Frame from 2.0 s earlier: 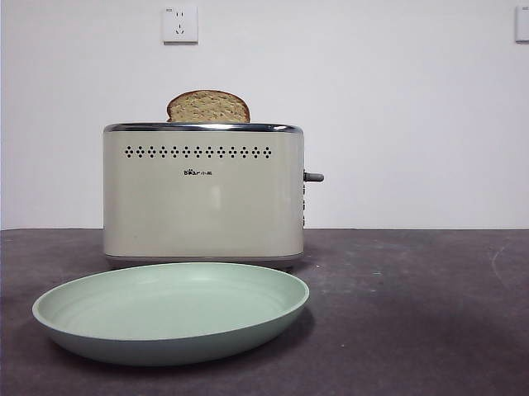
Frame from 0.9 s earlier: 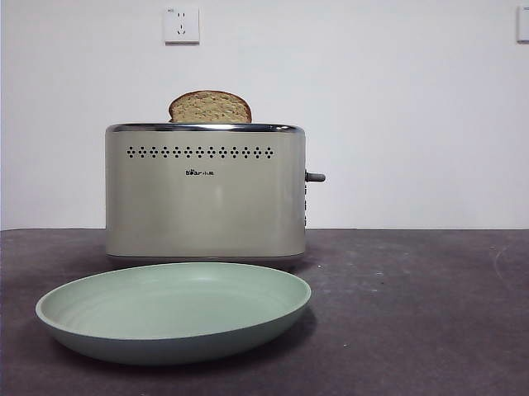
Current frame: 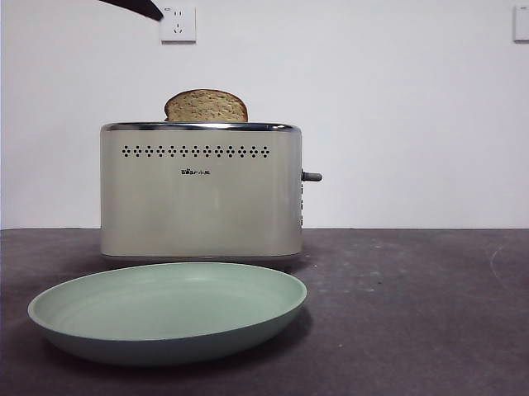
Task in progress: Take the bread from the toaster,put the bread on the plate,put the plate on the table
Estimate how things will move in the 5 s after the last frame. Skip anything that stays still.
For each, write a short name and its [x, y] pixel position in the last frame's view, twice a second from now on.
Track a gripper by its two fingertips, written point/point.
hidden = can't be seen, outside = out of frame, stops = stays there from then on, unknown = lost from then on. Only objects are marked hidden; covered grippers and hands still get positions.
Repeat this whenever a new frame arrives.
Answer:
slice of bread: [209, 140] [209, 140] [209, 140] [209, 118] [212, 45] hidden hidden [107, 0] hidden hidden hidden
left gripper: [162, 17]/[159, 20] [219, 74]/[202, 79] [226, 121]/[207, 117] [212, 98]/[210, 96] [212, 18]/[210, 16] outside outside outside outside outside outside
right gripper: outside outside outside outside outside outside [401, 31]/[444, 87] [353, 120]/[402, 162] [330, 215]/[384, 249] [279, 265]/[328, 293] [298, 293]/[312, 296]

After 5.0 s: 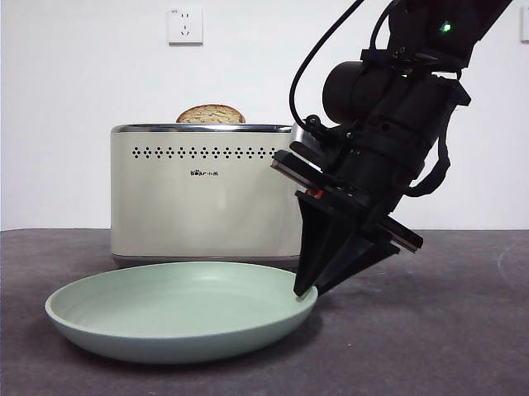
slice of bread: hidden hidden [225, 58] [259, 74] [284, 88] [280, 82] [303, 136] [354, 232] [390, 283] [399, 286] [399, 286]
pale green plate: [181, 312] [189, 292] [237, 162] [273, 118] [283, 120] [283, 118] [306, 172] [355, 246] [391, 288] [403, 293] [403, 293]
left gripper: outside outside [204, 10]/[192, 25] [235, 39]/[222, 54] [268, 51]/[236, 83] [265, 15]/[238, 64] [256, 0]/[246, 31] outside outside outside outside
right gripper: [298, 295]/[312, 297] [303, 260]/[315, 258] [346, 149]/[357, 150] [376, 101]/[386, 103] [385, 94]/[396, 97] [384, 99]/[395, 101] [401, 148]/[412, 149] [437, 217]/[449, 217] [464, 264]/[484, 265] [458, 248]/[512, 264] [462, 27]/[492, 63]

